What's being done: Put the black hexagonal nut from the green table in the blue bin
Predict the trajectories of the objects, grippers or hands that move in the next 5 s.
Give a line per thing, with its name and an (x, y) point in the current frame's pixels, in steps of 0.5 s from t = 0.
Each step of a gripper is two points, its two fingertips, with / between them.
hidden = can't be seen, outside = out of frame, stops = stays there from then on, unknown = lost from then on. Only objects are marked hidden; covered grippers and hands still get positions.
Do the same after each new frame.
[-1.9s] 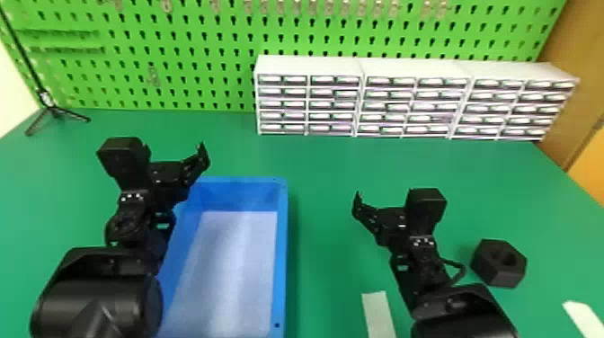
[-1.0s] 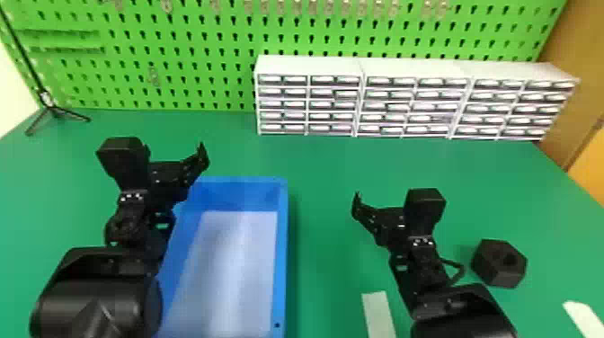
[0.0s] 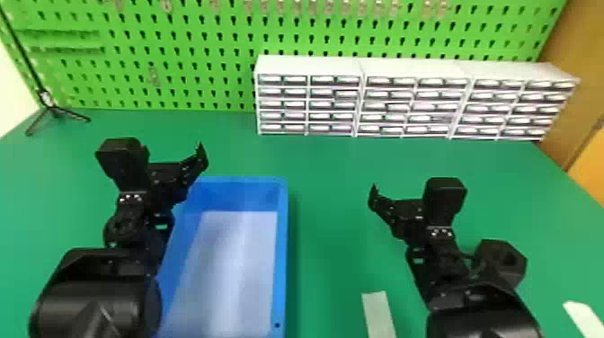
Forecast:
robot's right gripper: (377, 183)/(426, 183) (418, 184)/(470, 187) (448, 201)/(505, 205) (470, 232)/(531, 237) (482, 250)/(545, 255) (488, 269)/(553, 276) (490, 268)/(555, 274) (490, 265)/(555, 271) stops

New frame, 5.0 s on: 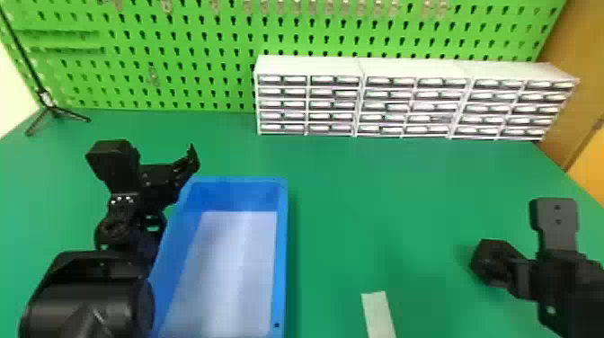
black hexagonal nut: (498, 263) (498, 263) (498, 263) (498, 263) (498, 263) (498, 263) (497, 264) (502, 261) (507, 260) (506, 239) (464, 196)
robot's right gripper: (487, 265)/(551, 271) (488, 262)/(551, 268) (496, 246)/(560, 250) (495, 244)/(552, 247) (496, 246)/(550, 251) (504, 253)/(558, 258) (501, 261)/(550, 266) (512, 264)/(527, 265) (517, 263)/(529, 263) (521, 241)/(534, 241) (477, 195)/(488, 194)

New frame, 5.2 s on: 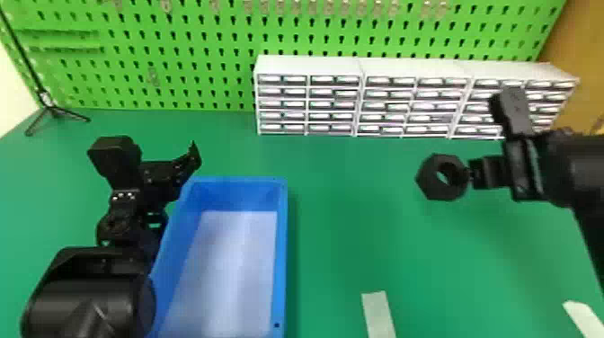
black hexagonal nut: (443, 177) (375, 143) (305, 145) (255, 164) (217, 215) (215, 232) (212, 225) (208, 218) (206, 212) stops
robot's left gripper: (137, 146)/(190, 142) (137, 145)/(190, 142) (136, 145)/(188, 142) (134, 145)/(187, 142) (132, 144)/(185, 141) (127, 144)/(181, 140) stops
robot's right gripper: (449, 176)/(459, 175) (381, 139)/(389, 136) (307, 137)/(314, 132) (260, 156)/(267, 150) (220, 206)/(227, 197) (218, 222)/(225, 214) (218, 230)/(243, 199) (222, 231)/(251, 195) (227, 221)/(256, 188) (266, 165)/(299, 143) (315, 137)/(350, 123)

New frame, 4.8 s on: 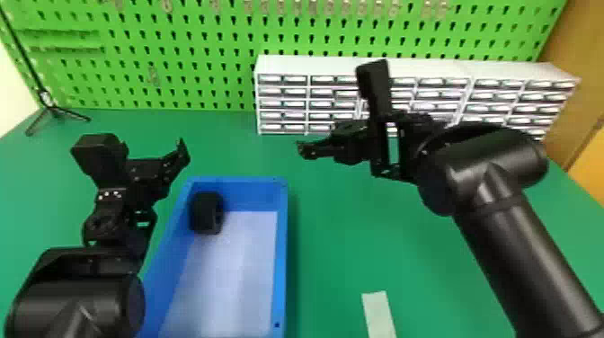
robot's left gripper: (124, 143)/(178, 140) (122, 142)/(176, 138) (124, 142)/(178, 138) (128, 141)/(182, 138) (136, 146)/(189, 143) (140, 150)/(192, 147) (143, 150)/(195, 148) (147, 148)/(199, 147) (151, 149)/(202, 148) (146, 153)/(198, 152) (146, 152)/(198, 150)
robot's right gripper: (295, 146)/(330, 128) (341, 130)/(378, 118) (372, 132)/(412, 125) (379, 139)/(424, 134) (387, 146)/(434, 143) (391, 147)/(439, 146) (389, 150)/(437, 149) (387, 151)/(435, 149) (387, 154)/(434, 152) stops

